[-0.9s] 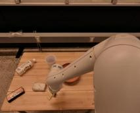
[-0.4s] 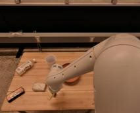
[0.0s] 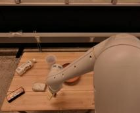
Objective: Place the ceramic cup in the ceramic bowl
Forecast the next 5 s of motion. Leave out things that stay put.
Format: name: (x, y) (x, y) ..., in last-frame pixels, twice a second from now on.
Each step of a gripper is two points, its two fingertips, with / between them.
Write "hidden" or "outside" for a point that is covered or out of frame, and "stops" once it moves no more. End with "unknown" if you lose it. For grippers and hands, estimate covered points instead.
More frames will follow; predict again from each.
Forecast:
translucent white cup: (51, 62) (51, 62) (51, 62) (51, 62) (51, 62) (51, 62) (51, 62) (51, 62) (52, 62) (52, 62) (56, 61)
robot's right gripper: (49, 99)/(61, 87) (49, 99)/(61, 87) (49, 99)/(61, 87) (49, 98)/(61, 85) (53, 84)/(64, 73) (52, 72)/(61, 61) (45, 69)/(53, 58) (43, 70)/(50, 59) (47, 71)/(50, 65) (49, 67)/(50, 66) (53, 66)/(53, 65)

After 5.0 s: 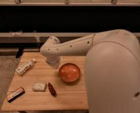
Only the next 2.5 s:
translucent white cup: (56, 61) (65, 63) (68, 66) (70, 69) stops
robot's right gripper: (53, 66)/(53, 65) (61, 69)/(62, 66) (62, 74)/(69, 66) (62, 77)/(72, 67) (62, 77)/(72, 67) (62, 73)/(72, 62)

